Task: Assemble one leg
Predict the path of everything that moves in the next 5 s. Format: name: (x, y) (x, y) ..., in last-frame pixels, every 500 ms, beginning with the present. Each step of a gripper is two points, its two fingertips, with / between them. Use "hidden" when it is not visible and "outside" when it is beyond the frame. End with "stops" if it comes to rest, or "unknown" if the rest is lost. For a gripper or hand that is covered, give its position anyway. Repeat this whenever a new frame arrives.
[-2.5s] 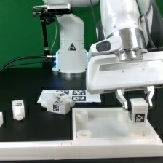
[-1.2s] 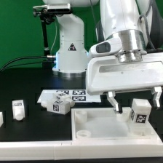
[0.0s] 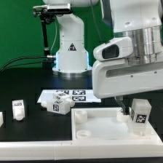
white table leg with tags: (140, 116) (139, 116) (135, 116) (133, 115) (135, 115) (138, 116) (141, 116) (138, 117) (137, 117) stops
gripper: (130, 114)/(161, 109) (118, 117)/(149, 114) (127, 116)/(140, 115) (127, 115)/(141, 116) (127, 115)/(137, 118) (130, 114)/(136, 117) (141, 114)/(144, 118) (128, 109)/(147, 115) (124, 109)/(153, 112) (130, 110)/(147, 112) (137, 108)/(144, 112)

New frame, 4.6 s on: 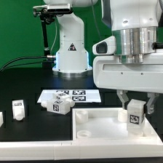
white table leg with tags: (136, 117) (137, 115) (137, 115) (138, 115) (136, 115) (133, 116) (137, 116) (138, 117) (137, 117) stops
gripper: (130, 110)/(146, 112) (139, 108)/(144, 112) (136, 108)/(148, 114) (123, 111)/(153, 114) (119, 112)/(148, 111) (126, 111)/(140, 112) (137, 112)/(145, 115) (136, 111)/(147, 116) (118, 111)/(148, 114) (122, 113)/(152, 112) (128, 113)/(145, 114)

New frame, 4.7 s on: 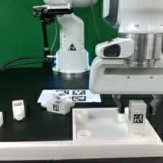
gripper: (123, 113)/(149, 113) (130, 113)/(143, 114) (135, 112)/(143, 116) (133, 111)/(145, 117) (123, 112)/(154, 115) (120, 114)/(150, 113) (128, 114)/(142, 115) (131, 112)/(141, 116) (130, 112)/(138, 117) (133, 110)/(160, 114) (123, 114)/(154, 112)

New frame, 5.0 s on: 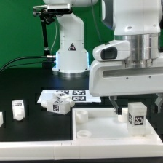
gripper: (123, 114)/(154, 112) (126, 113)/(144, 112) (129, 113)/(143, 113) (134, 112)/(141, 115) (136, 111)/(143, 115) (124, 112)/(153, 114) (121, 113)/(152, 111) (129, 113)/(143, 113) (131, 111)/(142, 114) (137, 111)/(140, 116) (137, 112)/(135, 117)

